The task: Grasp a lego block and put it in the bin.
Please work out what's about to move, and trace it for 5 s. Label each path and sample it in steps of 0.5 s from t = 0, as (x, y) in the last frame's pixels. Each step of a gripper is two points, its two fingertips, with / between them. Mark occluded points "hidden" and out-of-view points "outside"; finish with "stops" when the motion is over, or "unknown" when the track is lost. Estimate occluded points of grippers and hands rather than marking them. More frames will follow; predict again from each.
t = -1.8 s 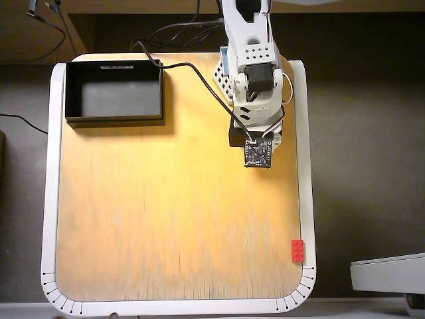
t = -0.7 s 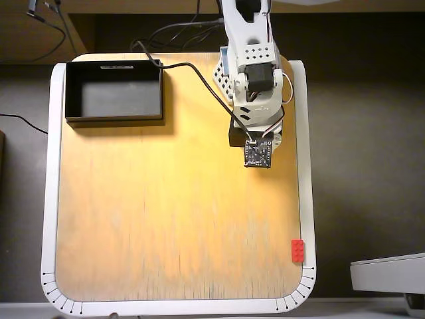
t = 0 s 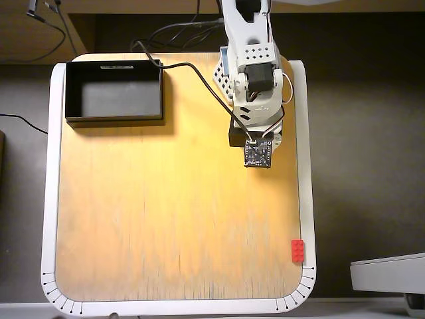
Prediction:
gripper: (289, 221)/(289, 221) (290, 221)/(289, 220) (284, 222)/(284, 222) (309, 243)/(309, 243) (345, 294)/(340, 292) outside/(356, 318) outside outside outside outside outside

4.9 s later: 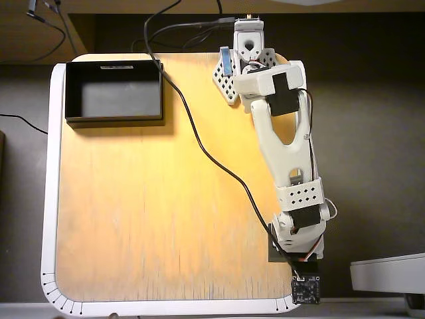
red lego block: hidden hidden hidden hidden hidden (221, 177) (160, 108) (122, 74) (102, 64) (96, 76) (104, 80)
gripper: outside outside outside outside outside (218, 263)/(216, 263) (57, 146)/(60, 147) outside/(0, 47) outside outside outside

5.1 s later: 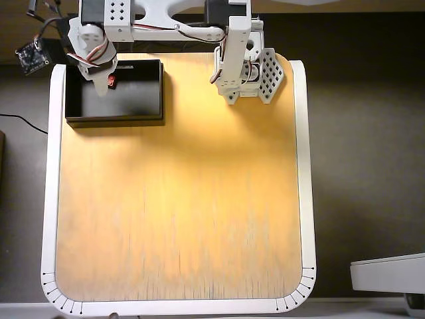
gripper: outside outside/(2, 92) outside (45, 196)/(45, 196) (211, 248)/(211, 248) (277, 213)/(277, 213) (291, 207)/(291, 207) (302, 216)/(301, 216) (295, 219)/(295, 219) stops

